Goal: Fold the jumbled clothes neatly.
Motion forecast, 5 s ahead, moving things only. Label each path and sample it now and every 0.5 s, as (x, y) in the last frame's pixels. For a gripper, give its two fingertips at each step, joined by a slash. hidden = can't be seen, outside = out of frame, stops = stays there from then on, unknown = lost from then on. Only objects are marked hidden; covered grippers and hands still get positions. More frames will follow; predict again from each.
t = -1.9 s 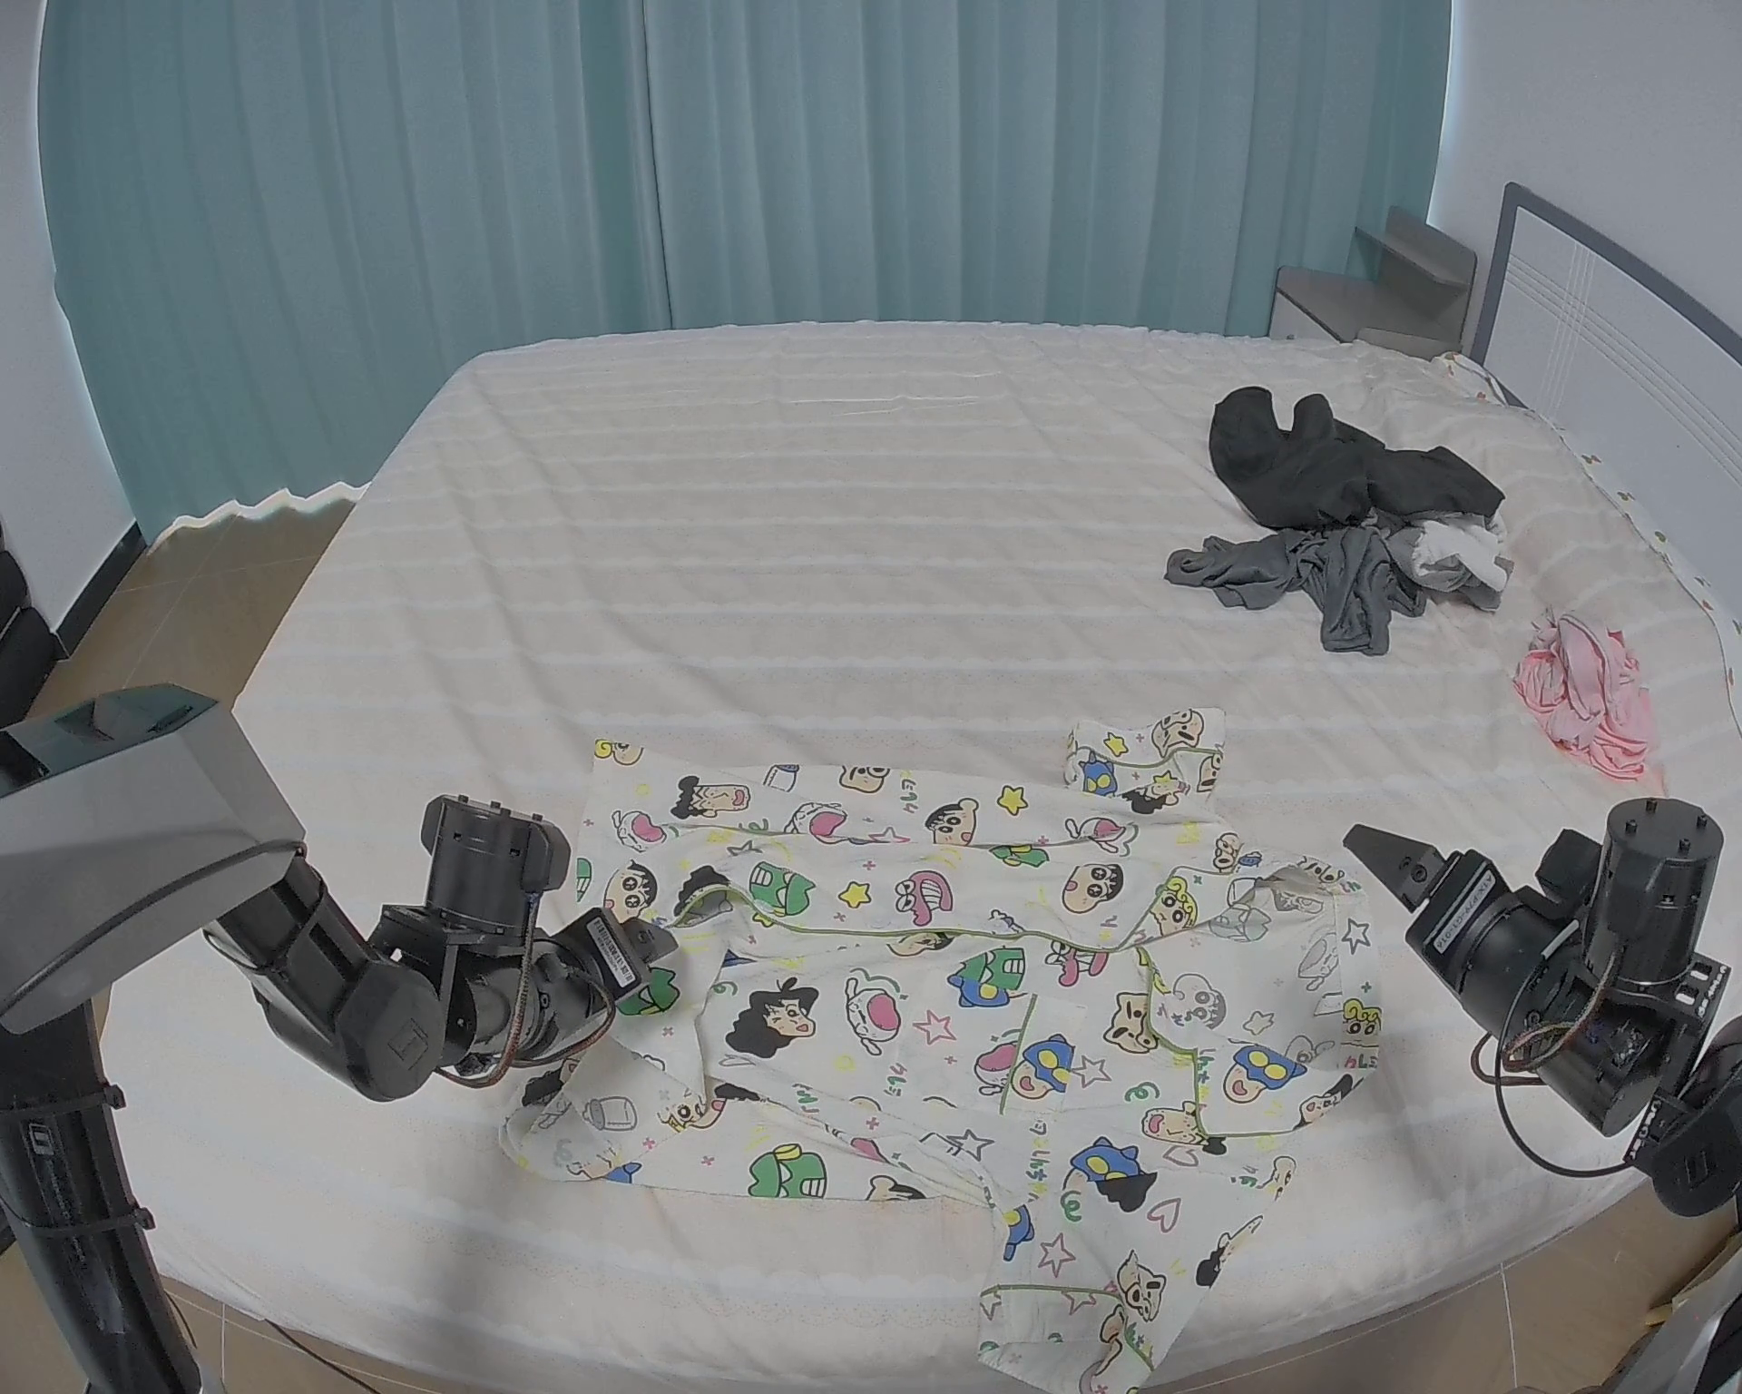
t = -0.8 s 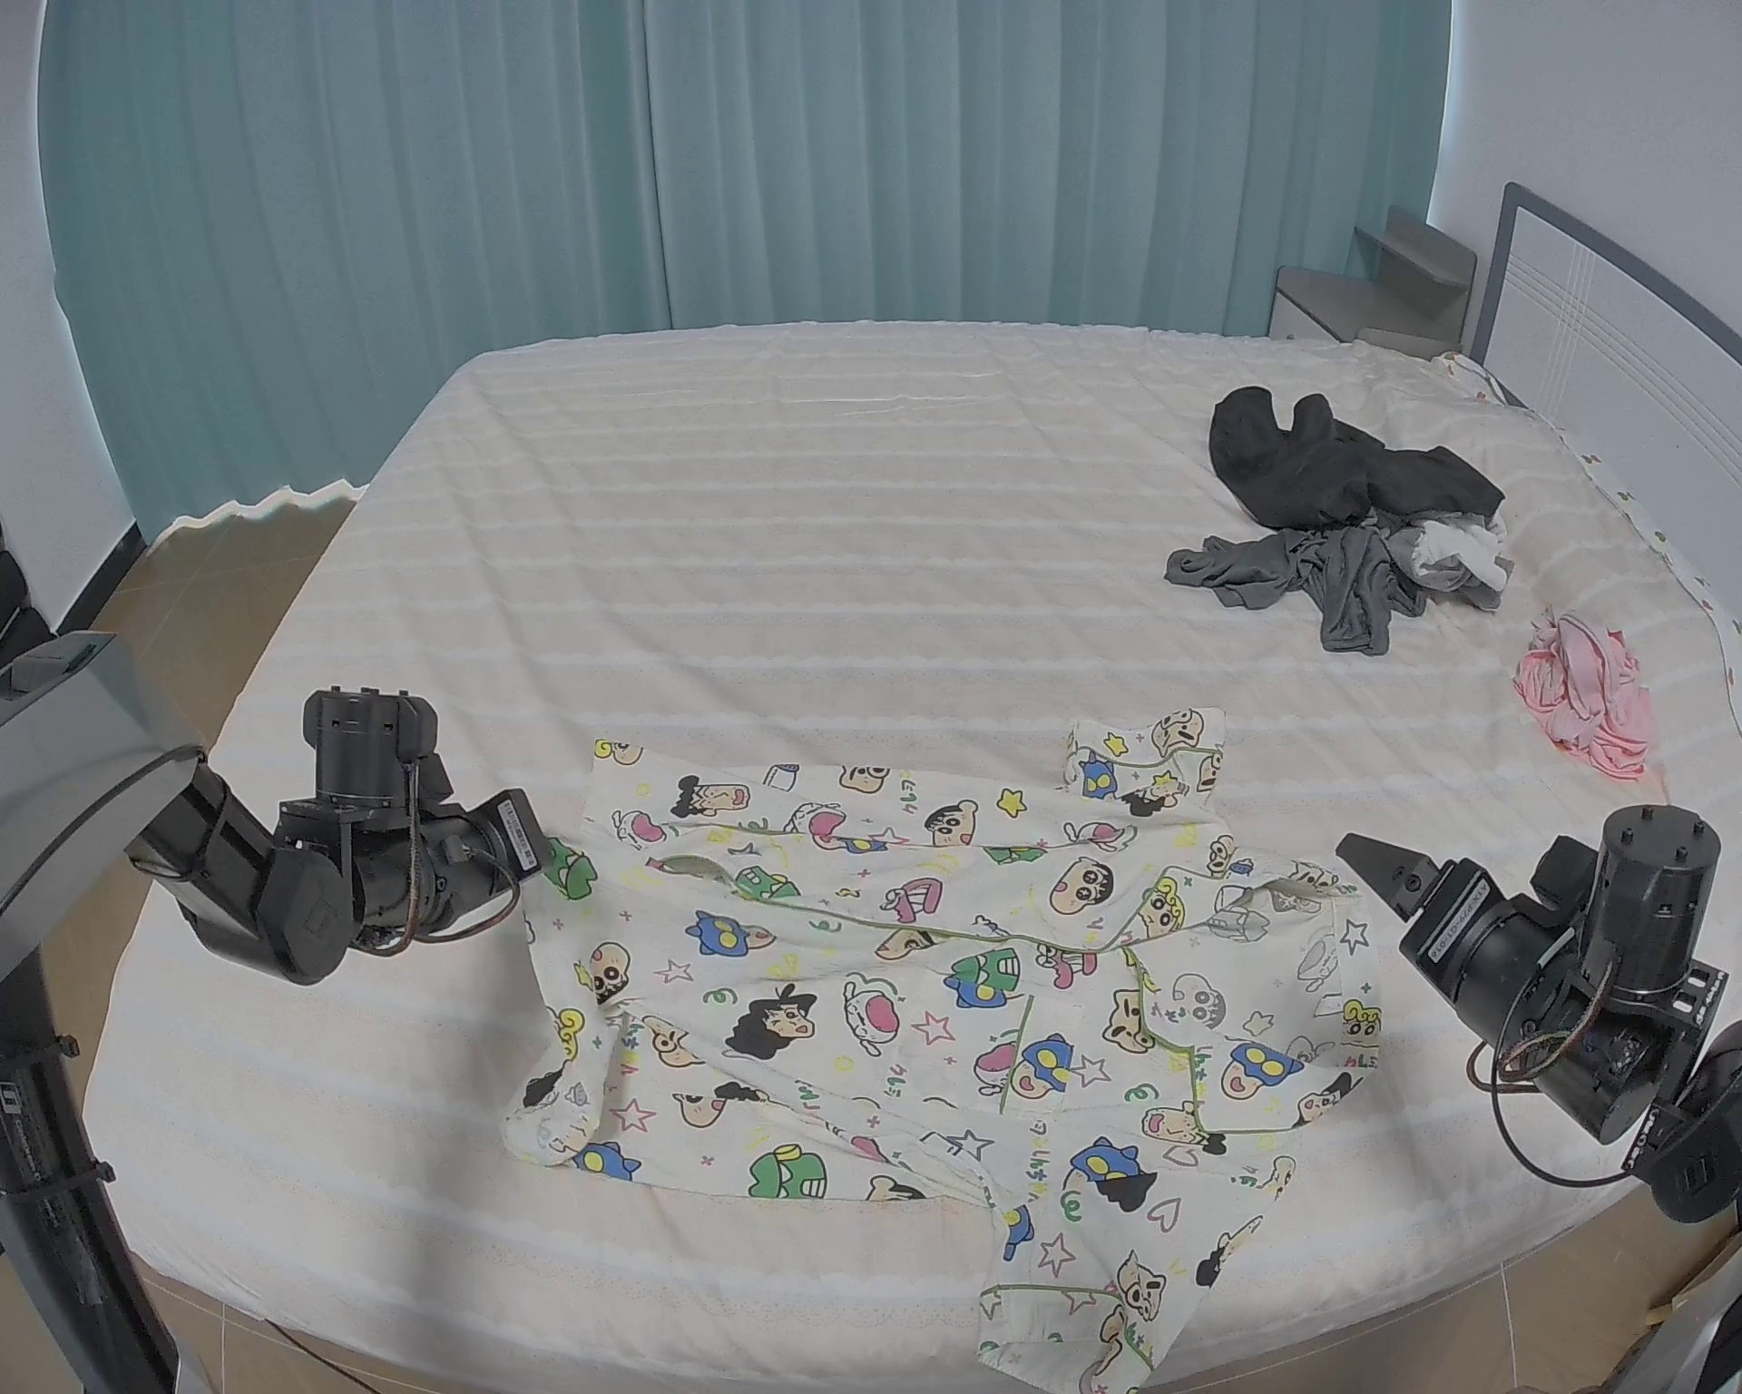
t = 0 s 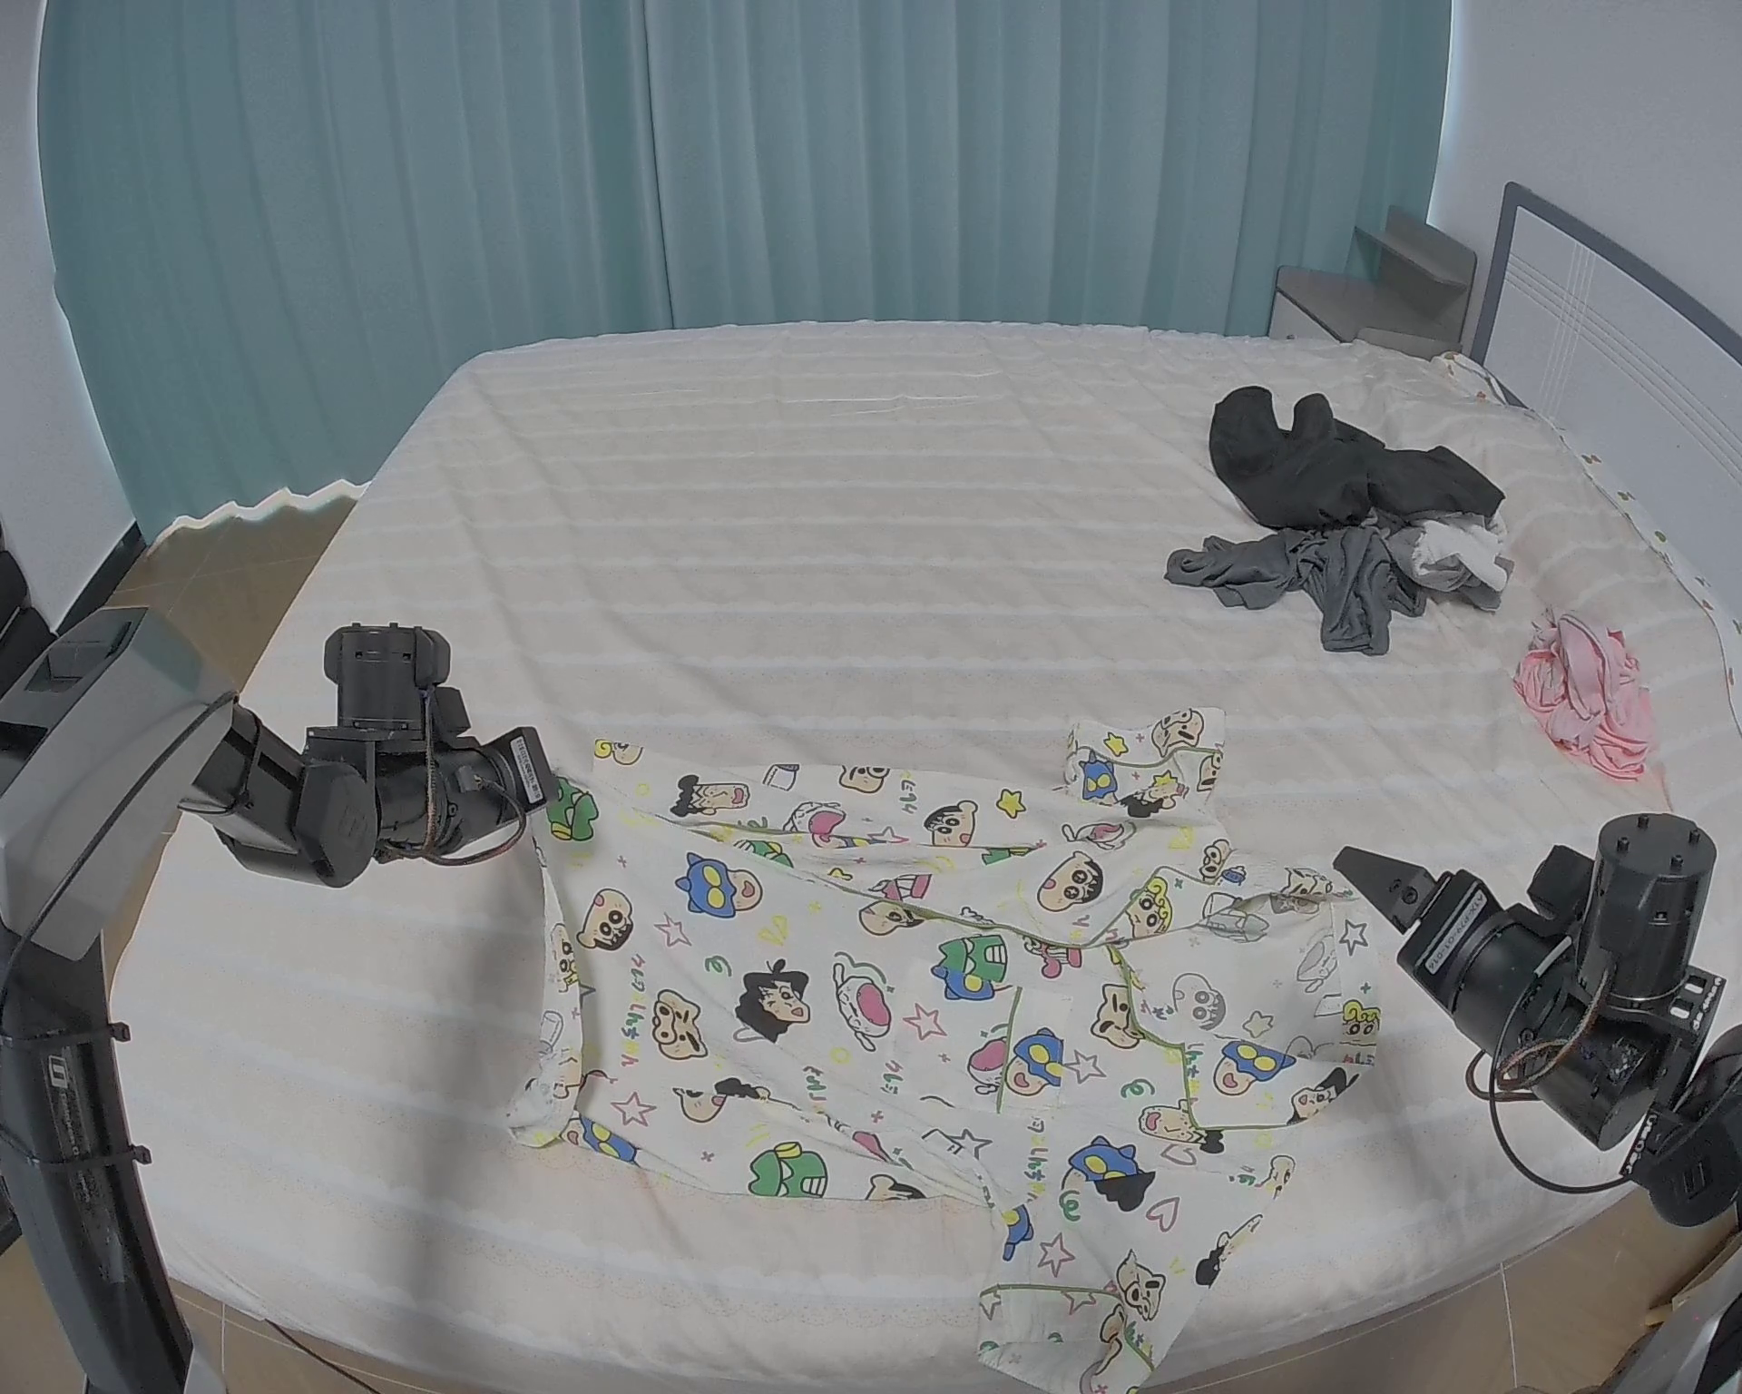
robot's left gripper: (538, 778)/(542, 776) (477, 850)/(569, 805) (496, 1034)/(606, 1025) (460, 1052)/(587, 1082) (347, 1055)/(468, 1112) (282, 1024)/(399, 1069) (384, 1114)/(510, 1137) (402, 1108)/(528, 1133) (350, 1115)/(473, 1143) (273, 1076)/(393, 1106) (392, 1124)/(515, 1093)

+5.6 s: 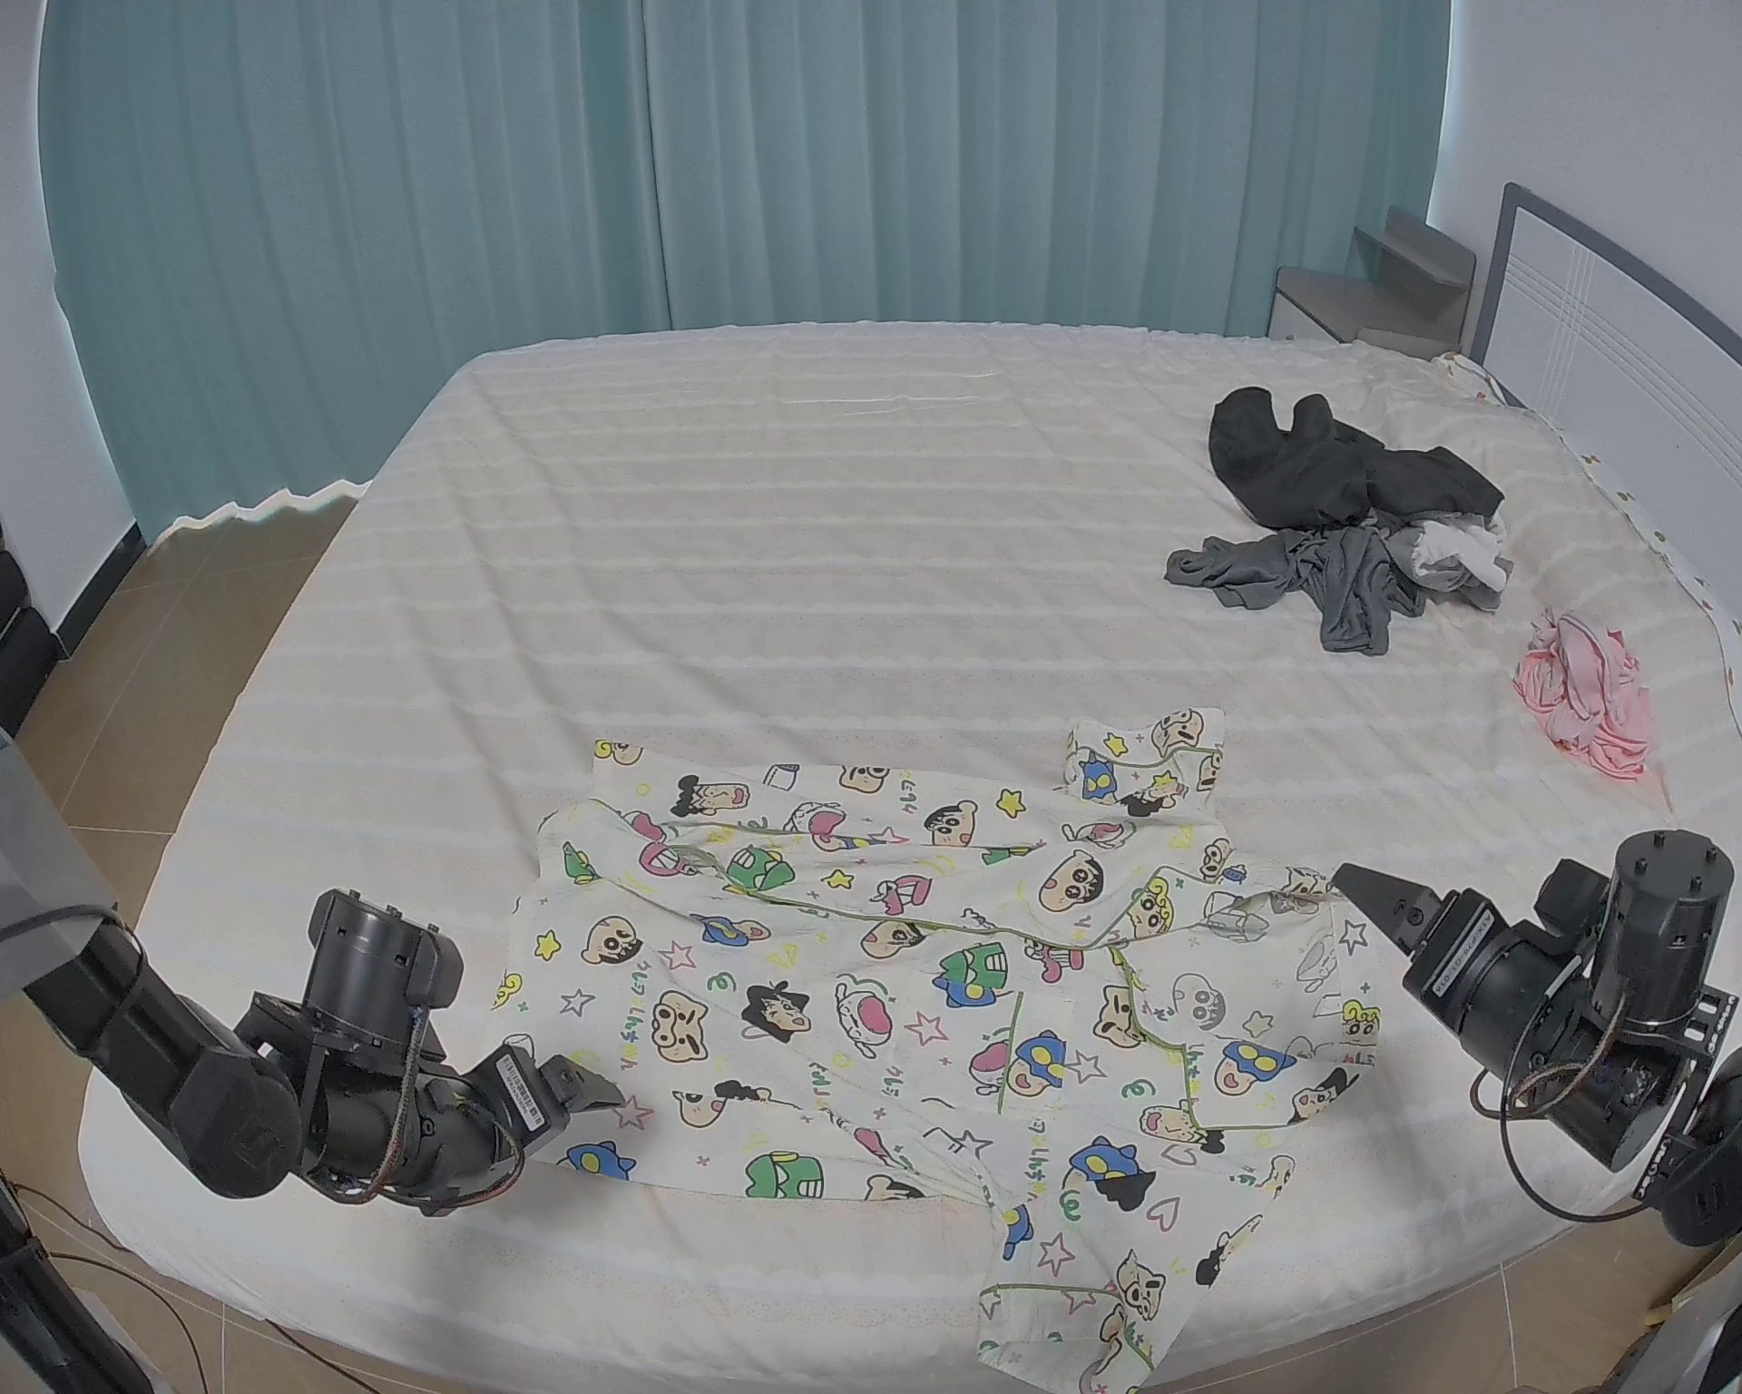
white cartoon-print pajama shirt: (942, 1007) (942, 943) (942, 913) (942, 904) (942, 896) (928, 889) (906, 882) (906, 883) (906, 885) (894, 894) (875, 927)
robot's left gripper: (511, 1172)/(613, 1094) (510, 1184)/(607, 1107) (532, 1077)/(617, 981) (544, 1061)/(622, 966) (549, 993)/(566, 971) (498, 961)/(501, 957) (452, 929)/(456, 924) (451, 926)/(454, 921) (450, 939)/(453, 935) (440, 985)/(444, 982) (427, 1079)/(432, 1076)
robot's right gripper: (1347, 859)/(1420, 939) (1273, 1043)/(1364, 1089) (1194, 1125)/(1289, 1159) (1162, 1134)/(1253, 1174) (1145, 1161)/(1242, 1190) (1114, 1205)/(1221, 1203) (1077, 1160)/(1182, 1162) (1036, 1134)/(1141, 1140) (1123, 1133)/(1128, 1134) (1171, 1099)/(1175, 1101) (1211, 1132)/(1215, 1133)

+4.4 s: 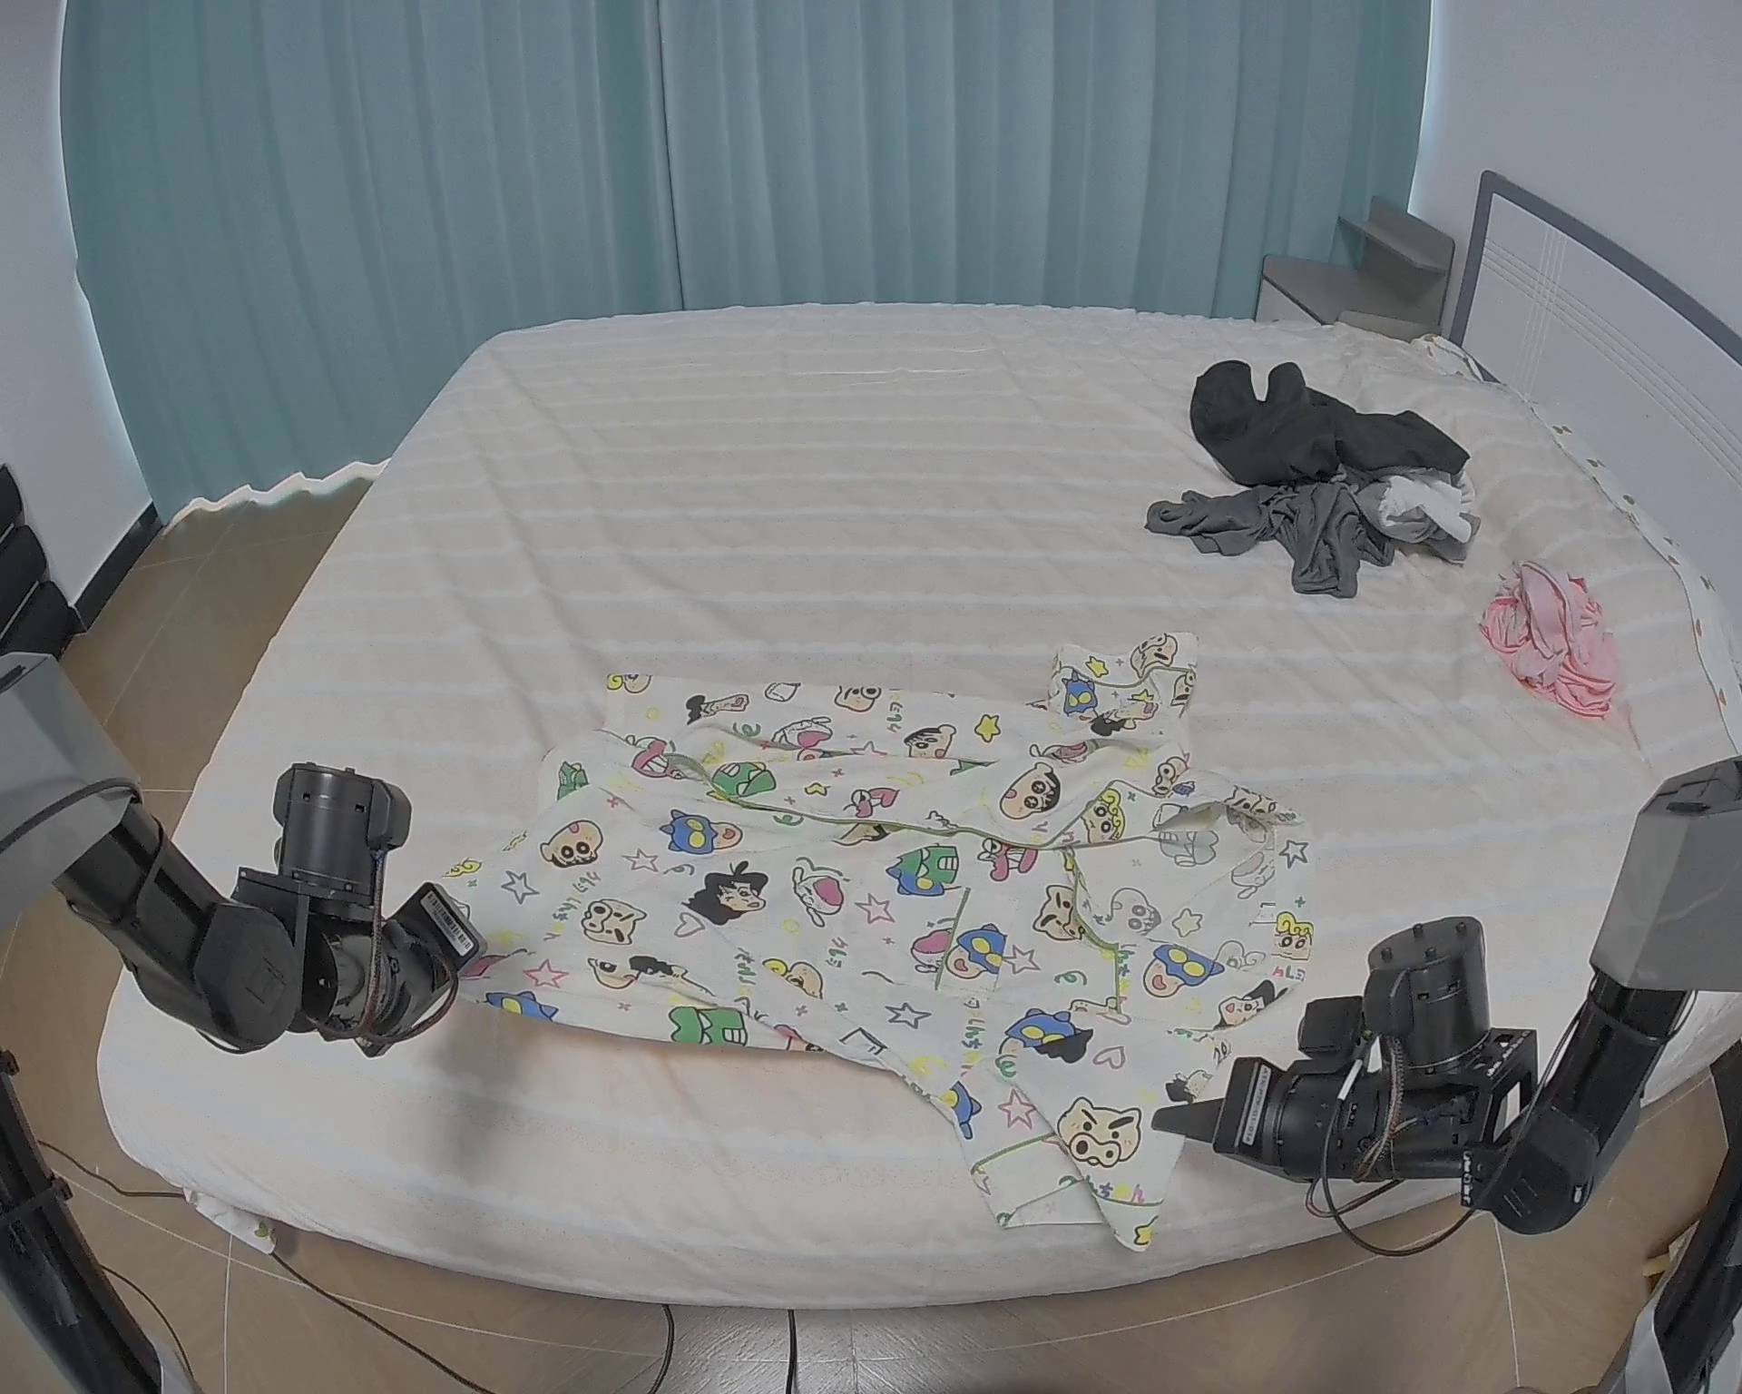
white cartoon-print pajama shirt: (898, 888) (879, 921) (871, 934) (873, 934) (869, 950) (860, 976) (852, 1002) (853, 1021) (854, 1040) (857, 1069) (860, 1086)
robot's left gripper: (444, 967)/(448, 963) (426, 1064)/(430, 1062) (431, 1085)/(435, 1082) (437, 1081)/(441, 1078) (433, 1091)/(438, 1089) (415, 1186)/(420, 1185) (384, 1213)/(477, 1191) (347, 1088)/(452, 1027) (365, 900)/(452, 806) (409, 875)/(494, 792) (464, 896)/(550, 825)
robot's right gripper: (1155, 1103)/(1159, 1105) (1212, 1122)/(1217, 1124) (1109, 1134)/(1200, 1144) (1030, 1115)/(1130, 1120) (1089, 1127)/(1094, 1127) (1152, 1146)/(1156, 1146) (1163, 1186)/(1168, 1186) (1151, 1139)/(1237, 1147) (1199, 1041)/(1272, 1066) (1204, 1074)/(1278, 1094) (1195, 1098)/(1276, 1112)

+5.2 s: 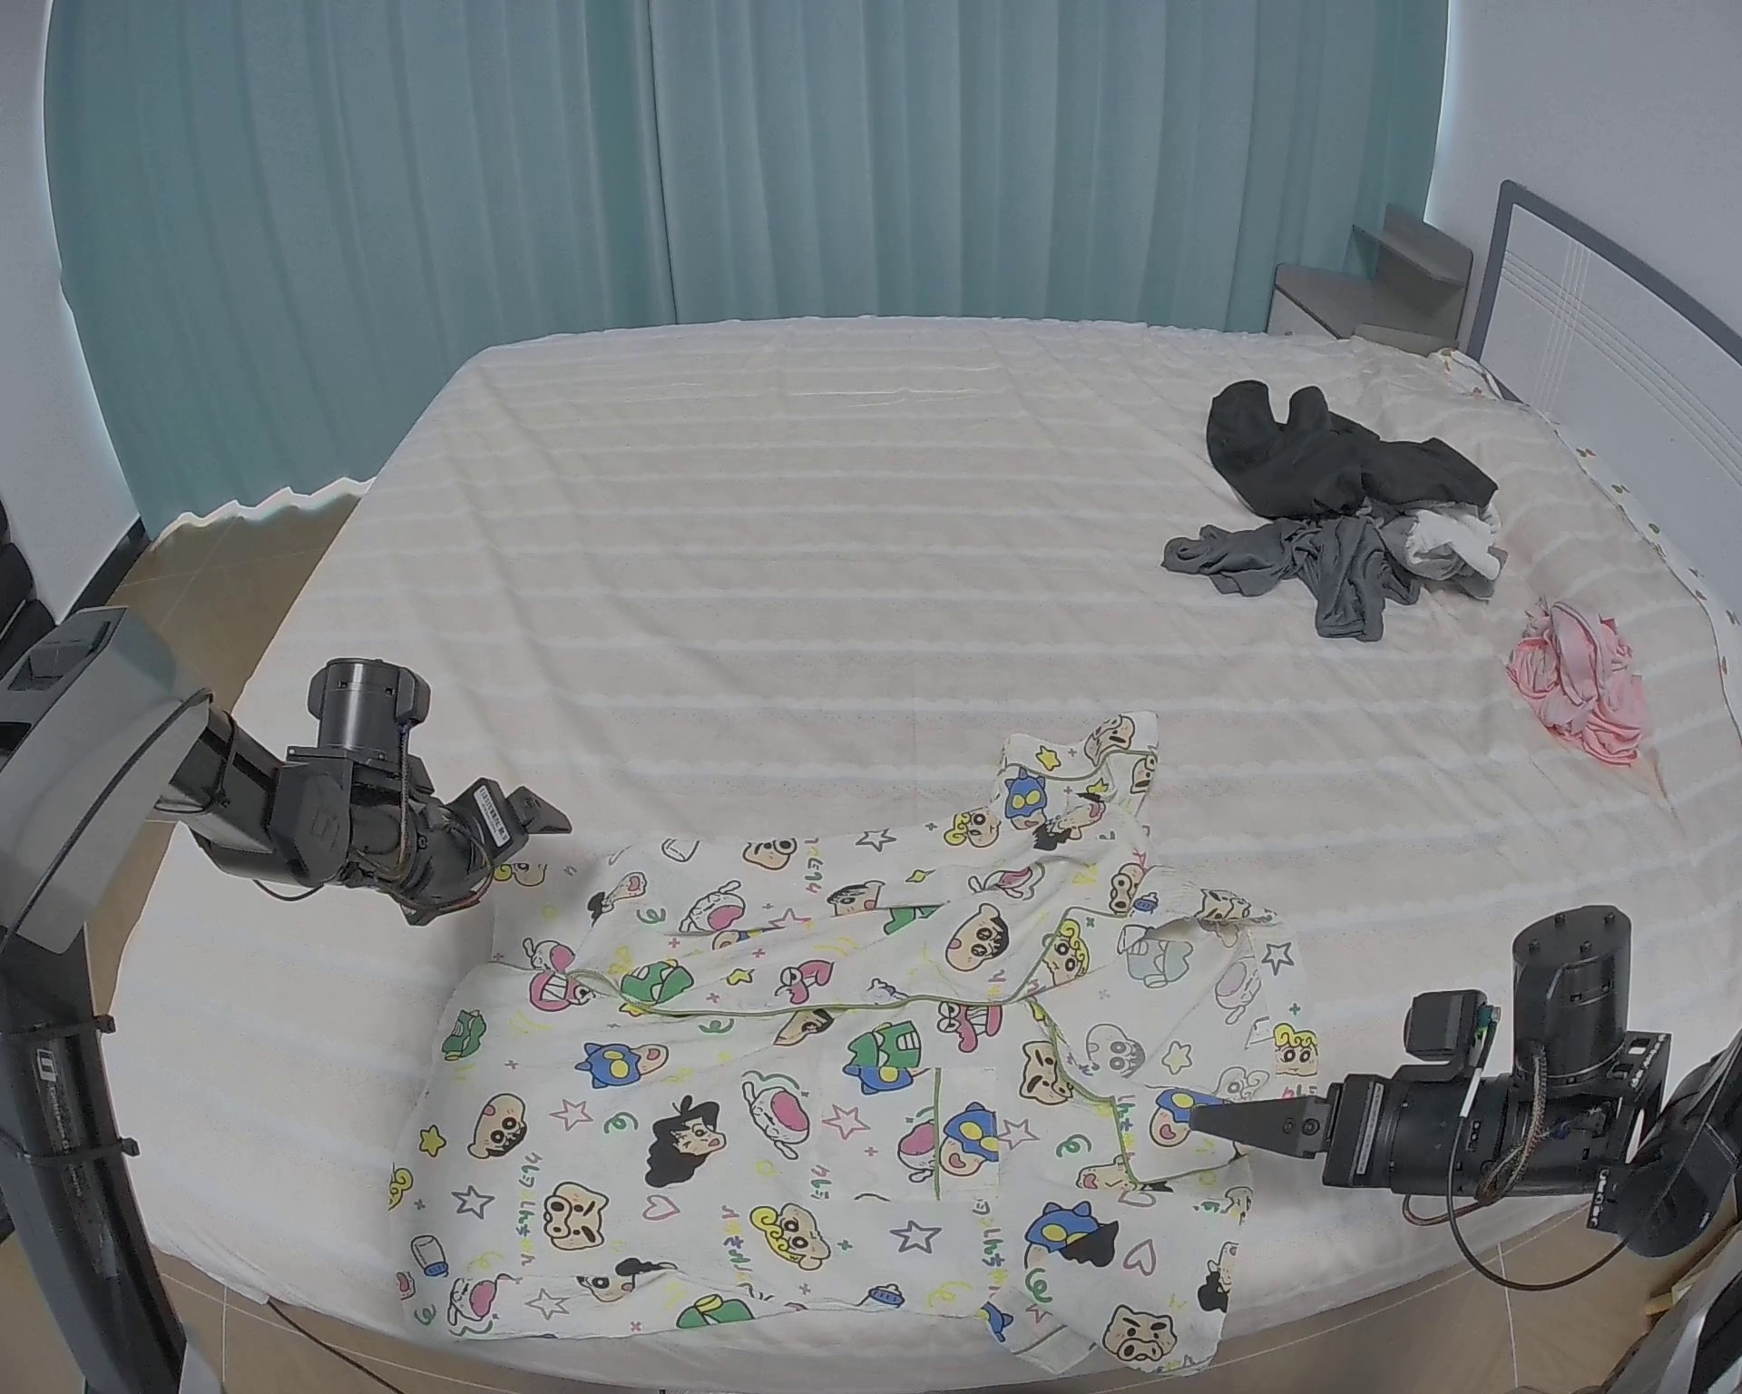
robot's left gripper: (471, 891)/(556, 822) (528, 893)/(551, 876) (504, 817)/(509, 814) (470, 785)/(502, 765) (445, 841)/(535, 790) (468, 914)/(529, 886) (469, 863)/(473, 861) (455, 840)/(463, 838) (386, 855)/(483, 826) (397, 927)/(484, 871) (401, 981)/(462, 889)
robot's right gripper: (1196, 1103)/(1277, 1116) (1201, 1102)/(1282, 1117) (1206, 1107)/(1283, 1118) (1205, 1119)/(1283, 1129) (1206, 1125)/(1285, 1134) (1205, 1131)/(1284, 1139) (1202, 1137)/(1282, 1145) (1205, 1142)/(1285, 1149) (1207, 1124)/(1285, 1133) (1157, 845)/(1241, 891) (1115, 668)/(1208, 735)

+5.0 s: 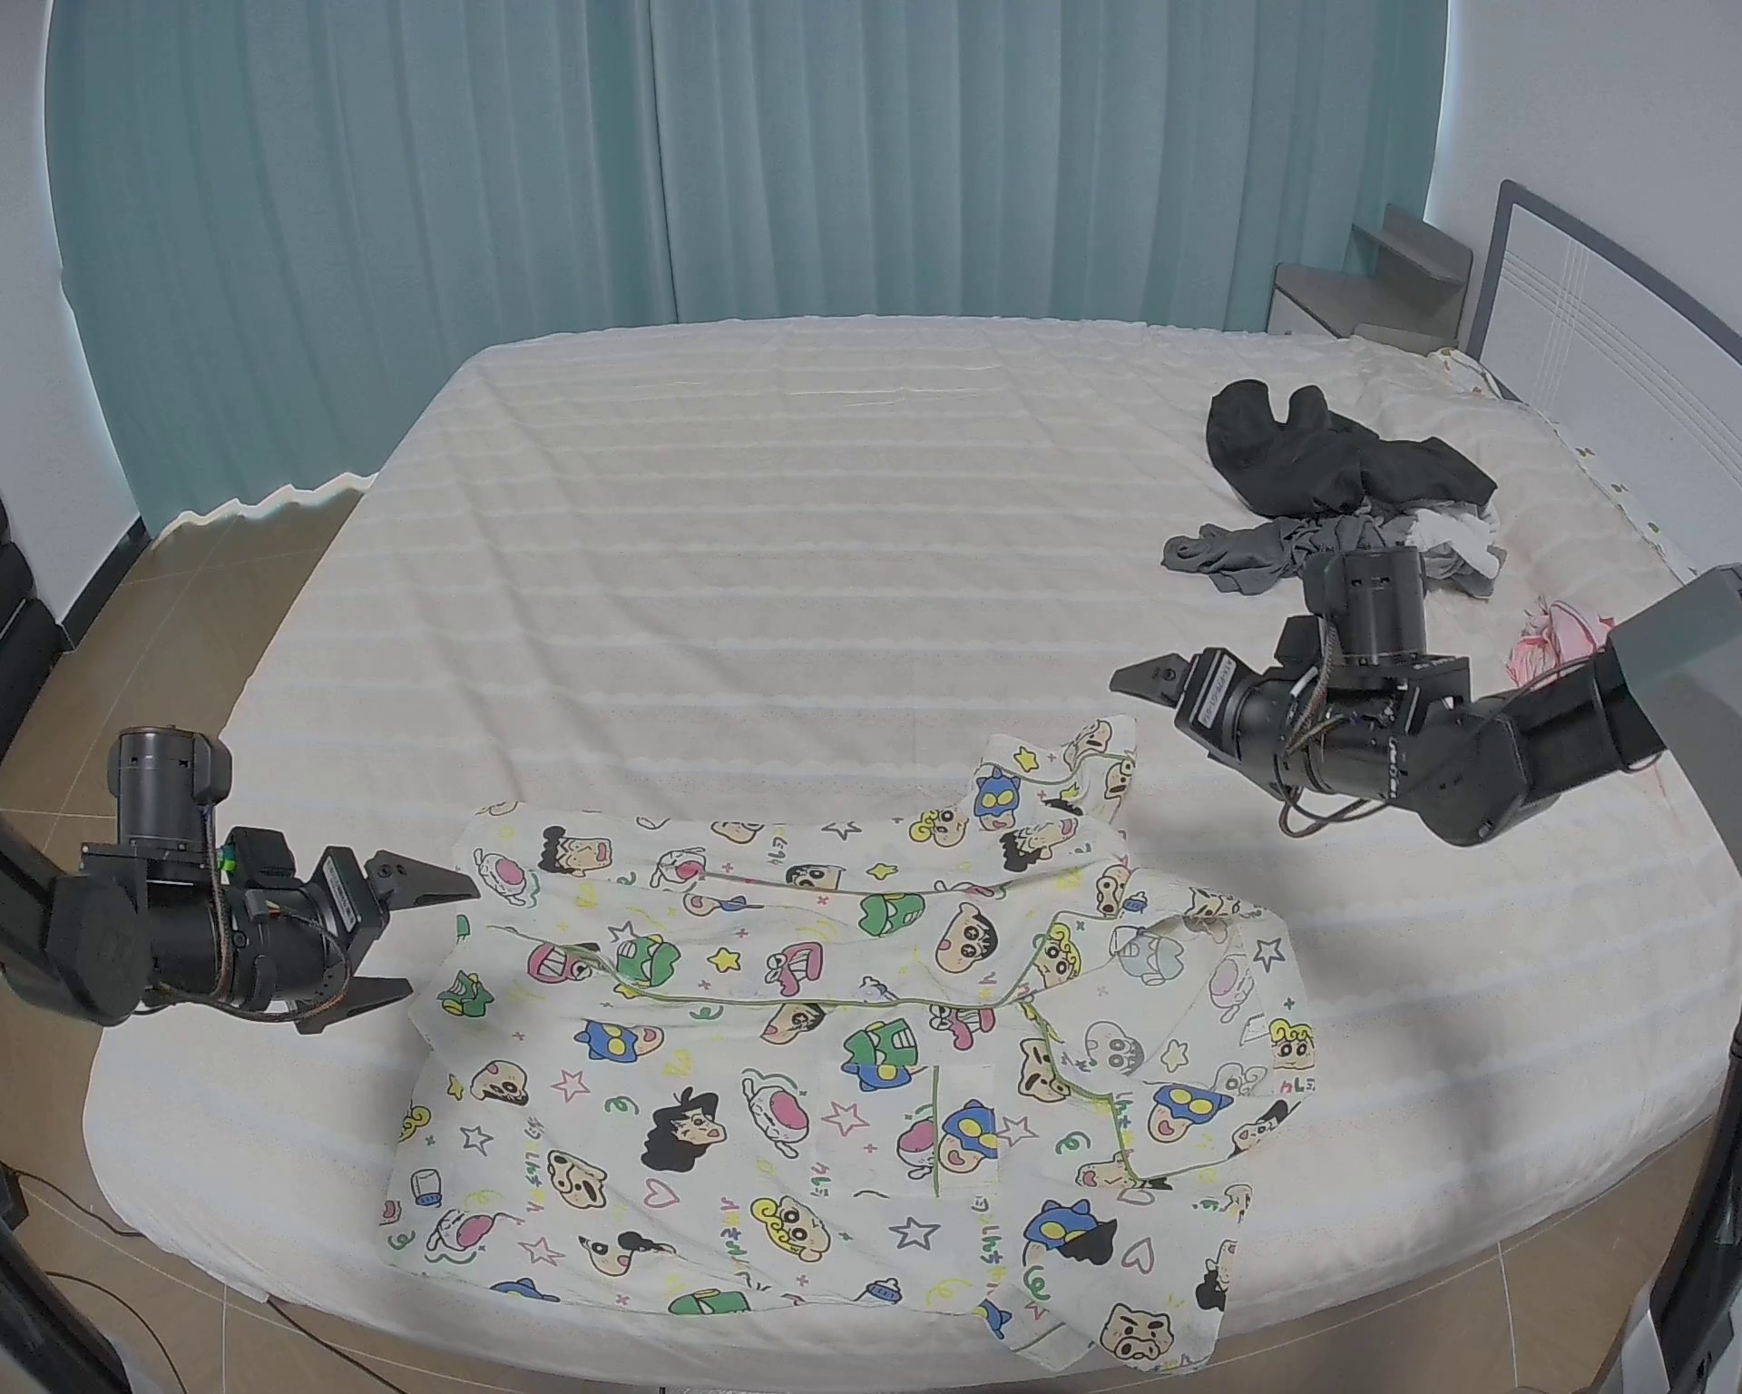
white cartoon-print pajama shirt: (841, 1065) (841, 1094) (841, 1138) (841, 1182) (842, 1180) (844, 1173) (847, 1166) stops
robot's left gripper: (401, 981)/(462, 889) (395, 999)/(437, 893) (395, 1002)/(436, 897) (397, 1008)/(438, 903) (399, 1010)/(440, 905) stops
robot's right gripper: (1115, 668)/(1208, 735) (1127, 714)/(1217, 786) (1122, 726)/(1213, 796) (1111, 760)/(1203, 822) (1088, 810)/(1139, 836) (1135, 739)/(1139, 742) (1135, 679)/(1140, 682) (1106, 697)/(1199, 747) (1096, 776)/(1181, 835) (1139, 821)/(1143, 825) (1175, 732)/(1179, 736)

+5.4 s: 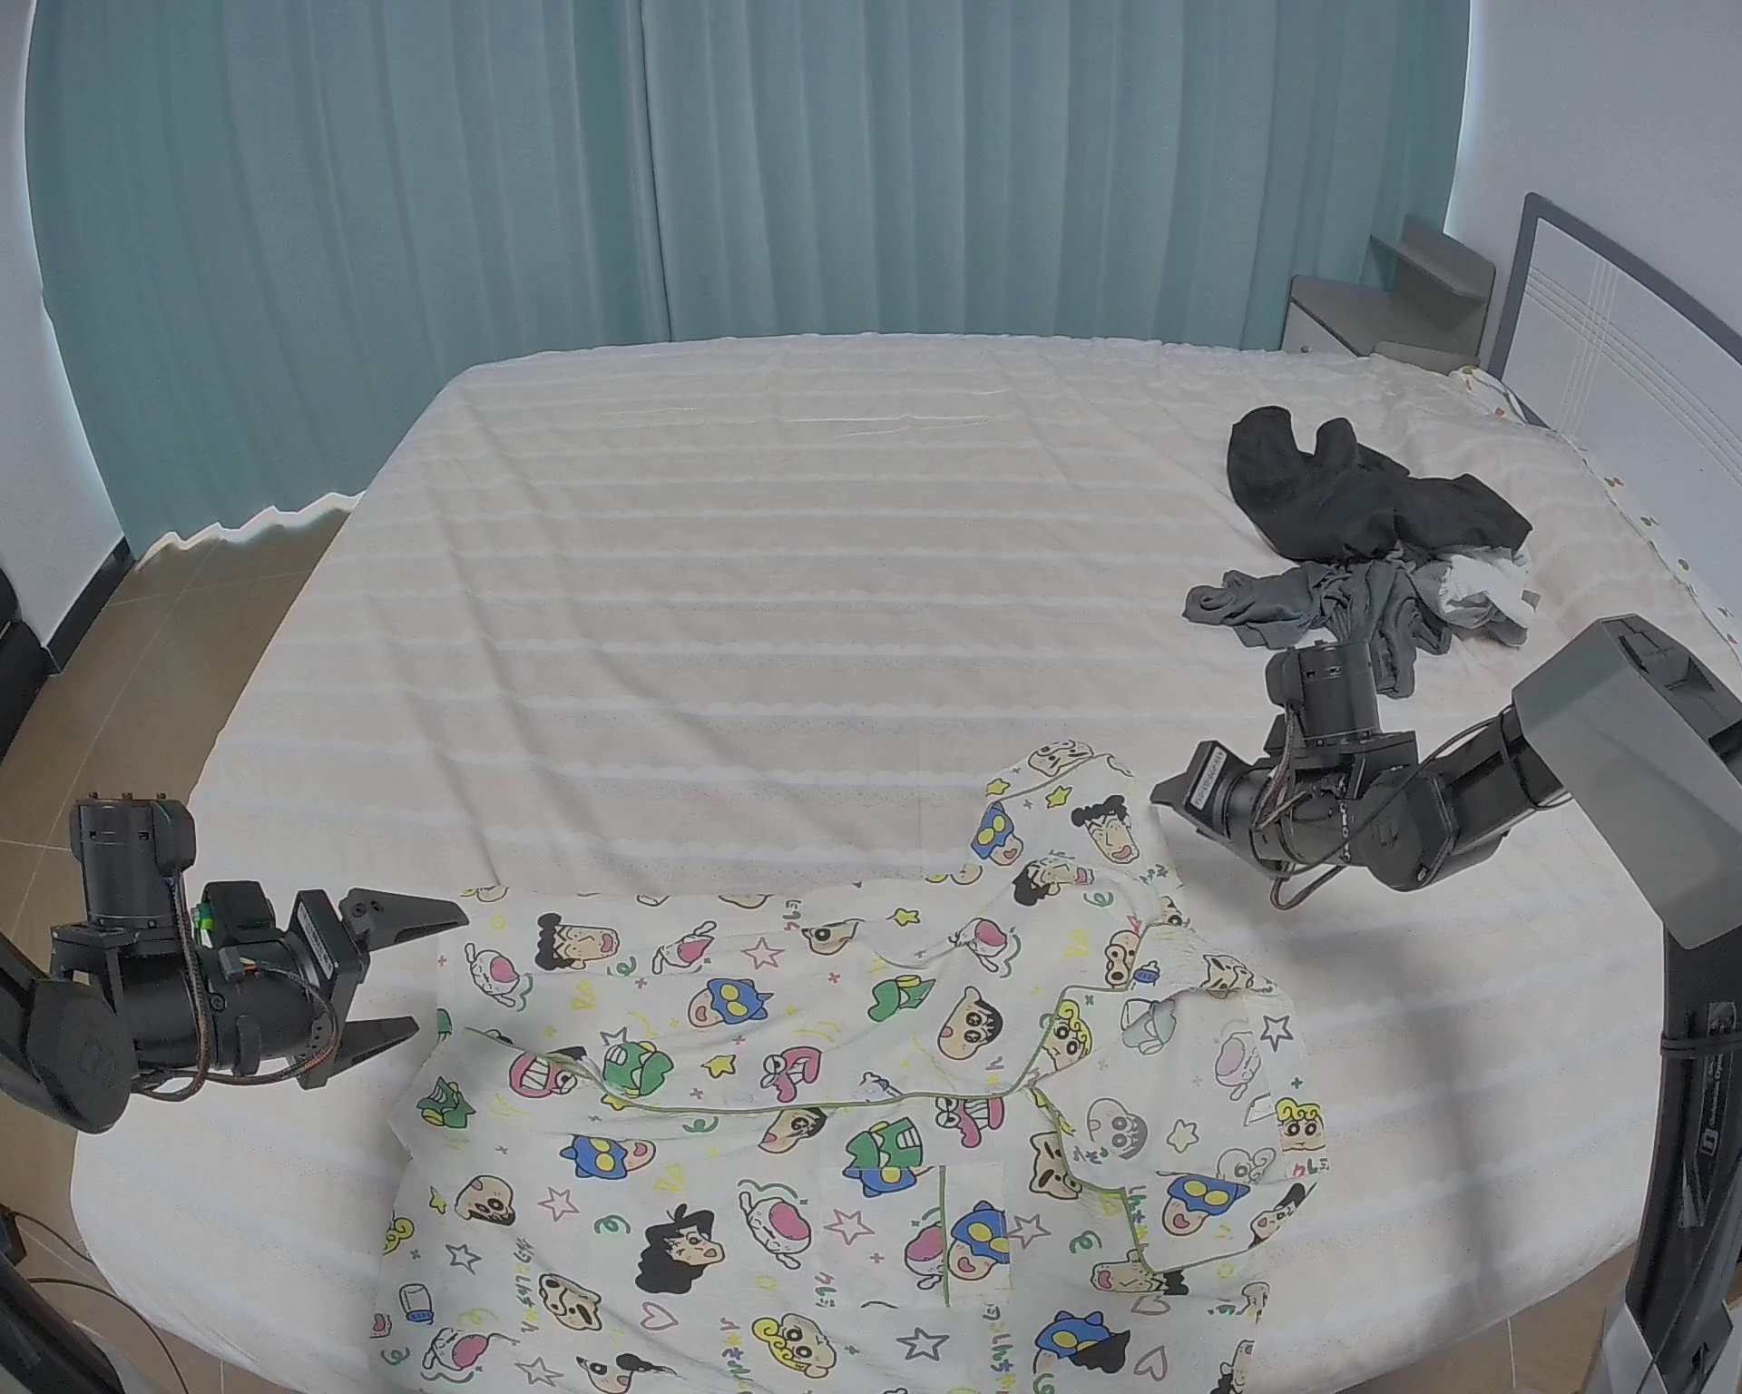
white cartoon-print pajama shirt: (849, 1160) (849, 1160) (849, 1160) (853, 1160) (855, 1160) (853, 1159) (850, 1156) (846, 1154) (831, 1134) (817, 1119) (811, 1122)
robot's left gripper: (406, 1018)/(449, 914) (406, 1018)/(449, 914) (406, 1018)/(449, 913) (399, 1008)/(444, 906) (393, 900)/(447, 812) (426, 906)/(498, 850) (491, 923)/(561, 883) (489, 874)/(492, 872) (469, 806)/(472, 804) (450, 781)/(454, 779) (410, 799)/(470, 760)
robot's right gripper: (1154, 783)/(1197, 814) (1120, 821)/(1207, 882) (1150, 875)/(1154, 878) (1202, 839)/(1205, 842) (1164, 816)/(1253, 884) (1241, 890)/(1330, 957) (1253, 921)/(1341, 986) (1245, 930)/(1332, 997) stops

